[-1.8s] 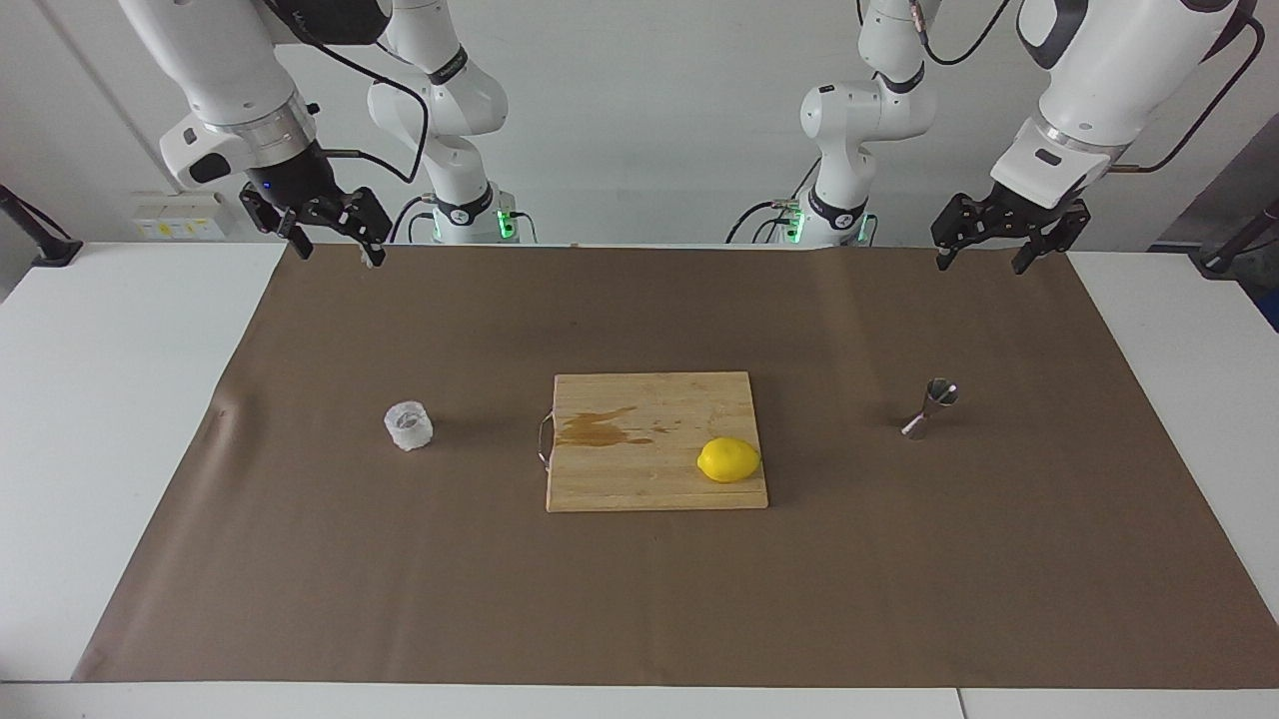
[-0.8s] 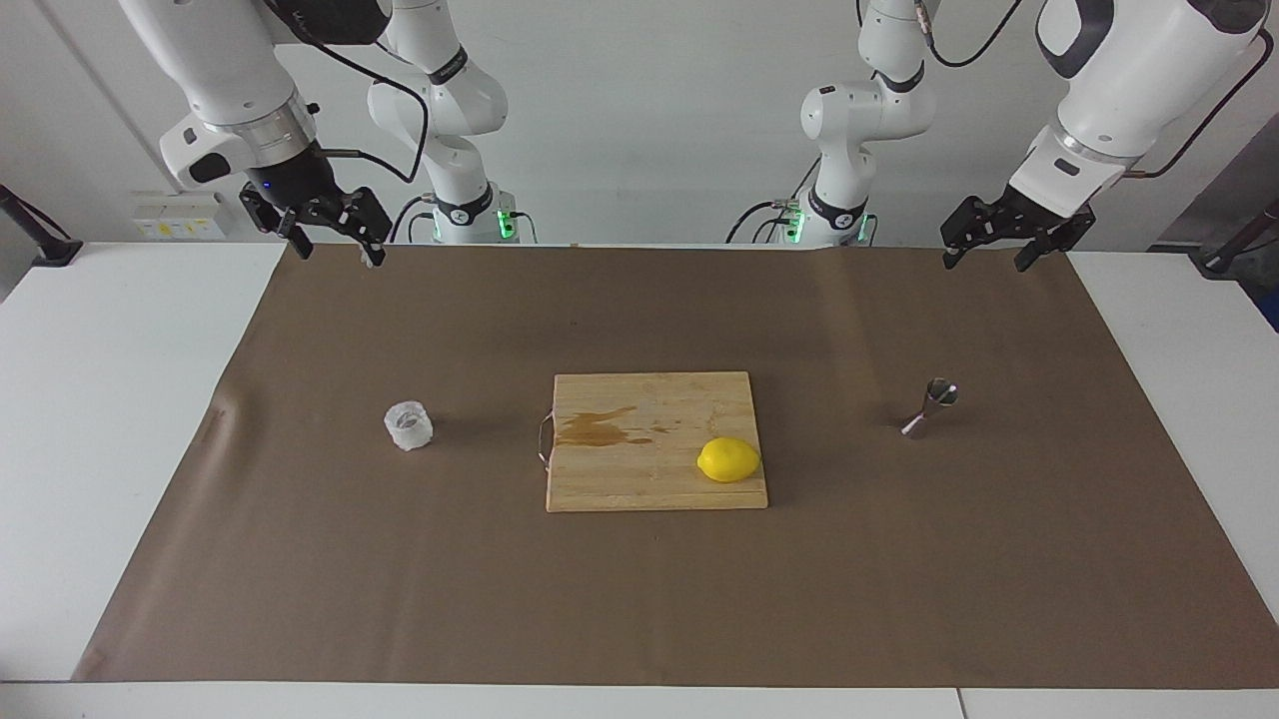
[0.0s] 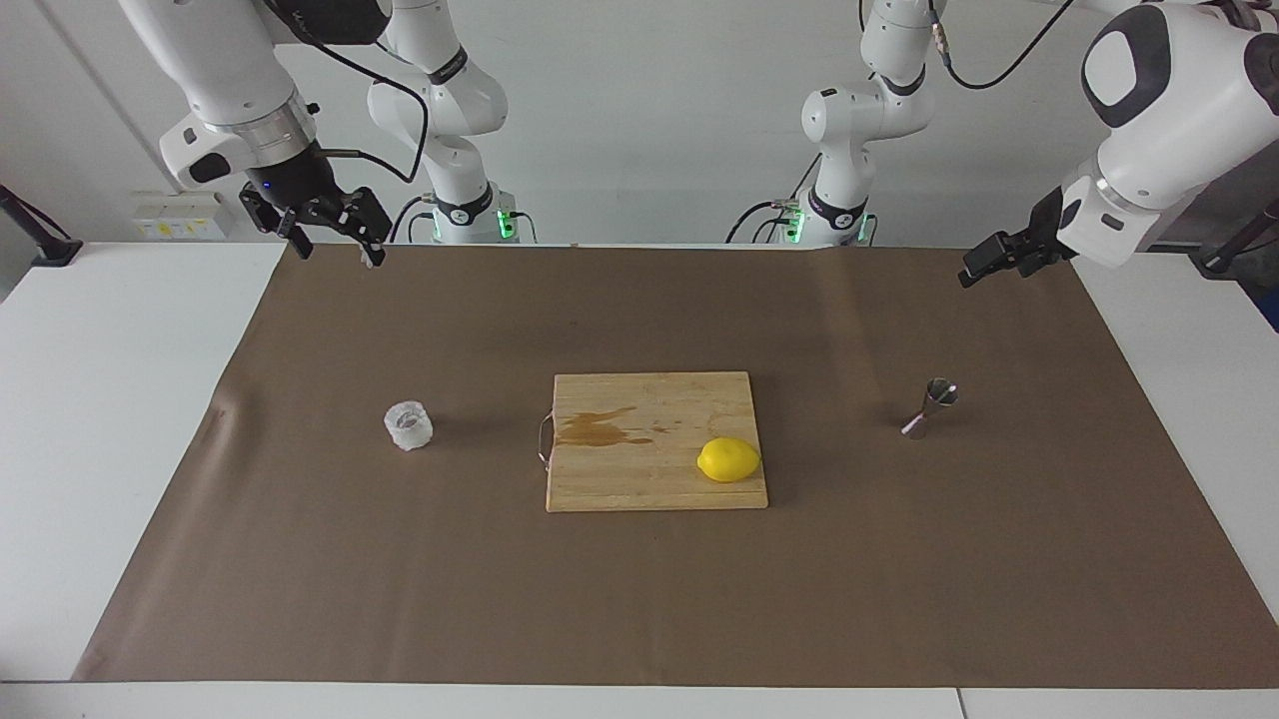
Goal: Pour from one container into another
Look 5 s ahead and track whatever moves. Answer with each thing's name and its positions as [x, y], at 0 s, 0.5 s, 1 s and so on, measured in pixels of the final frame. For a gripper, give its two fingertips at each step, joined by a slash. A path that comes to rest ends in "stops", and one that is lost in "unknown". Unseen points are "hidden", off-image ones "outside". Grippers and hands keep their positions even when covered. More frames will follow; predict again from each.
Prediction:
robot's left gripper: [969, 282]/[1023, 272] [995, 345]/[1024, 314] [1014, 389]/[997, 342] [997, 394]/[959, 348] [971, 386]/[929, 345] [959, 400]/[914, 361] [964, 404]/[917, 366] [978, 406]/[928, 371] [974, 410]/[924, 374] stops

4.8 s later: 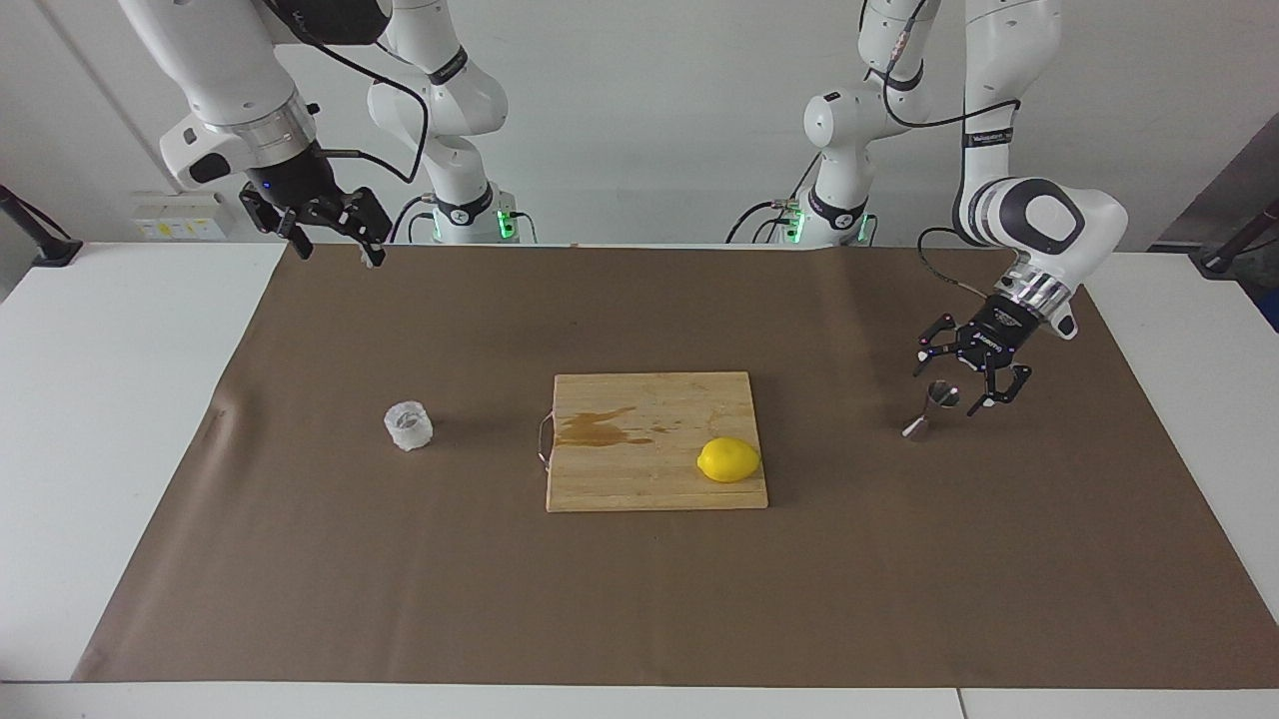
metal jigger: [929, 407] [929, 407] [930, 408] [932, 410] [934, 412] [906, 413] [853, 411] [722, 377] [629, 370] [610, 387] [602, 401]
robot's left gripper: [972, 415]/[921, 380] [969, 416]/[926, 386] [967, 416]/[929, 390] [965, 416]/[932, 393] [963, 415]/[934, 396] [981, 420]/[949, 401] [885, 406]/[856, 384] [740, 374]/[715, 351] [646, 365]/[623, 343] [625, 387]/[603, 364] [610, 405]/[591, 384]

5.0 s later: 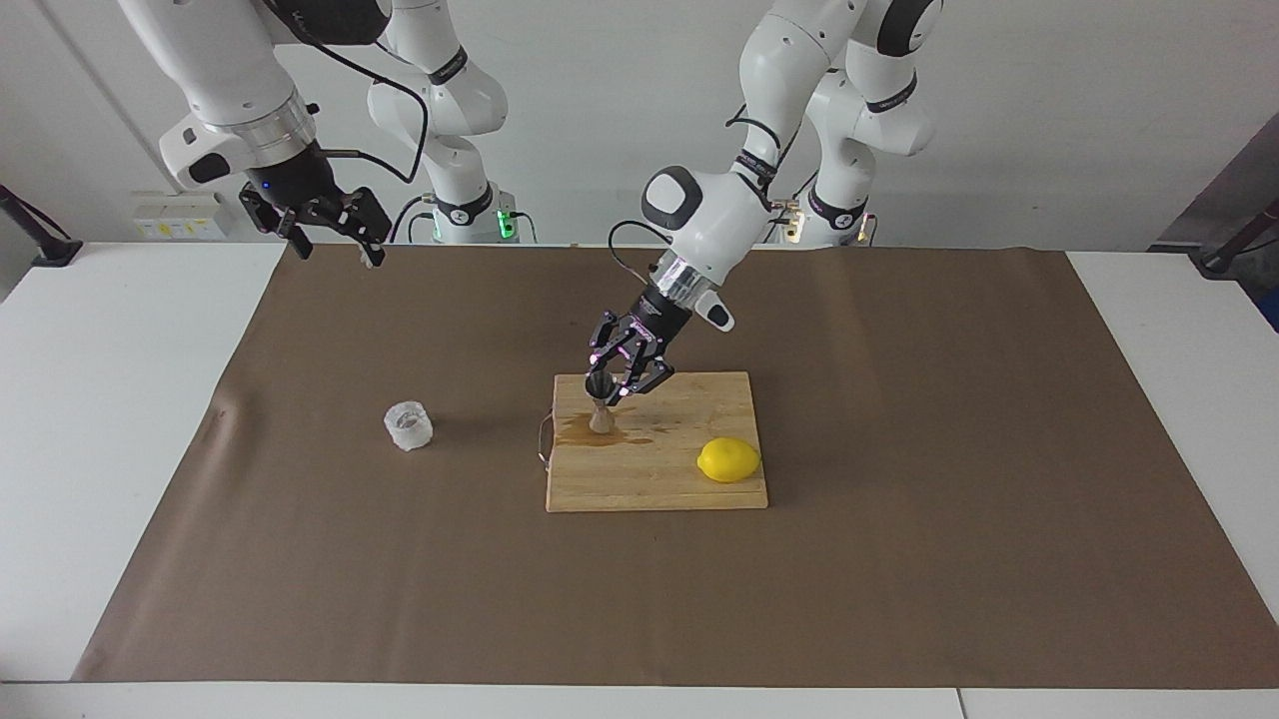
robot's left gripper: [610, 405]/[590, 384] [604, 406]/[585, 386] [606, 407]/[583, 383] [613, 400]/[577, 362] [631, 391]/[606, 346] [678, 373]/[678, 332] [728, 363]/[757, 334] [769, 339]/[825, 328] [835, 320]/[899, 322] [928, 316]/[993, 317] [960, 278]/[1030, 278]
robot's right gripper: [310, 254]/[378, 260] [310, 254]/[378, 260] [316, 254]/[384, 260] [318, 259]/[389, 258] [317, 289]/[388, 270] [315, 349]/[374, 310] [327, 403]/[373, 357] [364, 437]/[388, 388] [378, 435]/[397, 387] [389, 442]/[406, 396] [402, 451]/[417, 406]

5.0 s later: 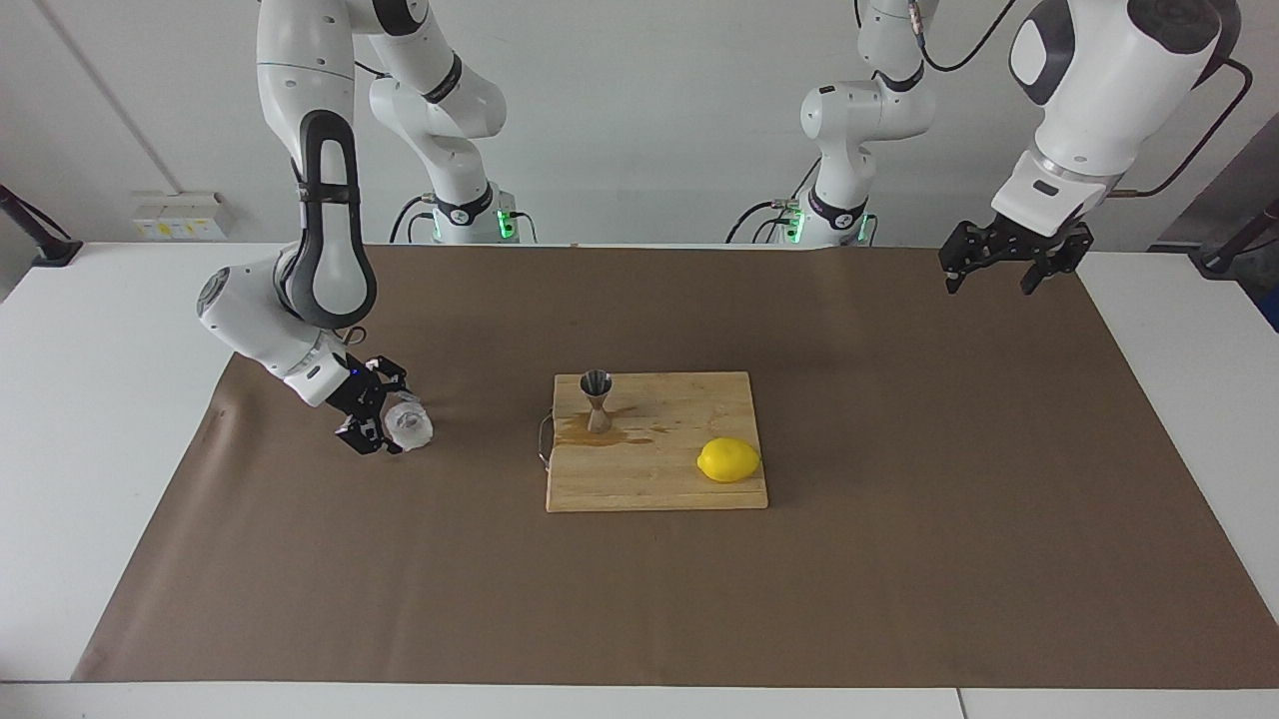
small clear glass: [408, 425] [408, 425] [410, 419] [411, 421] [422, 418] [453, 409] [490, 401] [528, 394] [554, 389] [565, 386] [566, 384]
robot's right gripper: [401, 451]/[416, 406] [406, 451]/[421, 407] [412, 446]/[421, 417] [413, 446]/[422, 422] [422, 443]/[433, 418] [454, 432]/[466, 406] [483, 427]/[498, 400] [518, 416]/[533, 391] [535, 411]/[546, 387] [545, 408]/[553, 386] [547, 405]/[554, 384]

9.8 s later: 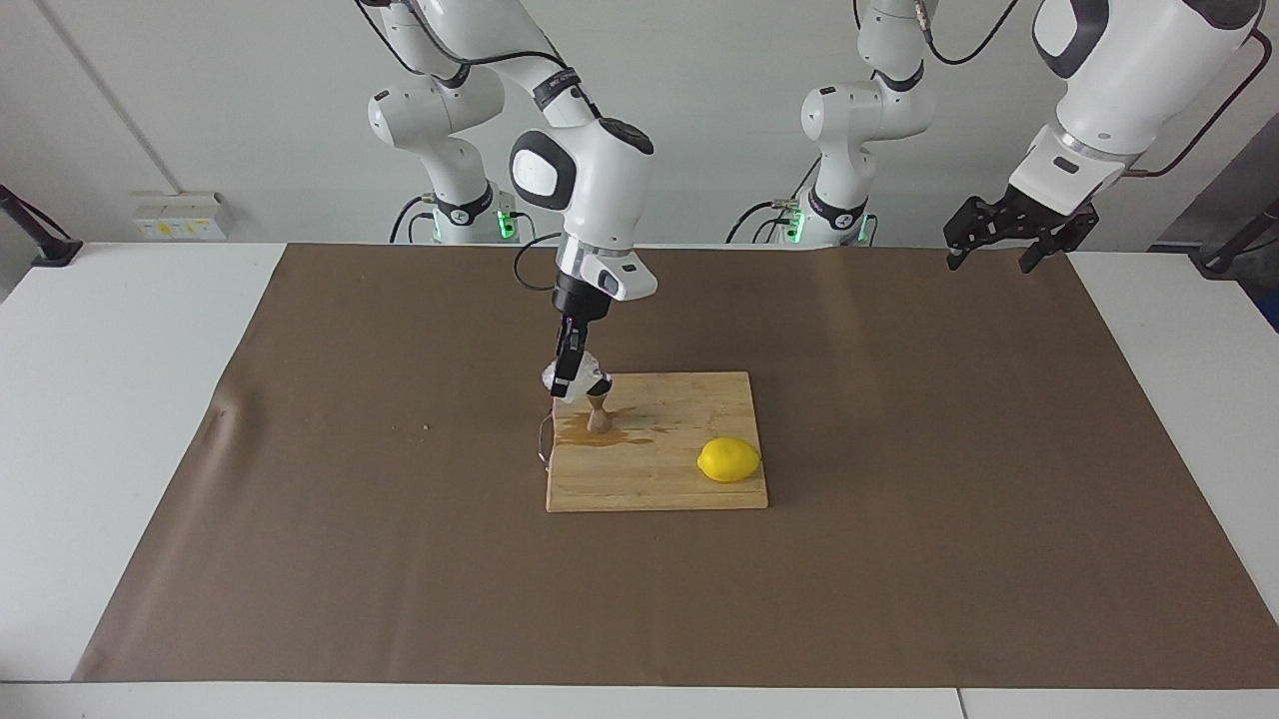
small clear glass: [572, 377] [563, 376] [522, 389] [470, 408] [434, 417] [416, 416] stops
robot's right gripper: [559, 395]/[560, 377] [551, 393]/[556, 373] [506, 412]/[514, 387] [459, 432]/[469, 406] [421, 438]/[432, 412] [409, 440]/[421, 411] [389, 414]/[421, 368] [344, 381]/[401, 349] [315, 343]/[388, 331] [308, 295]/[381, 300] [311, 251]/[381, 259]

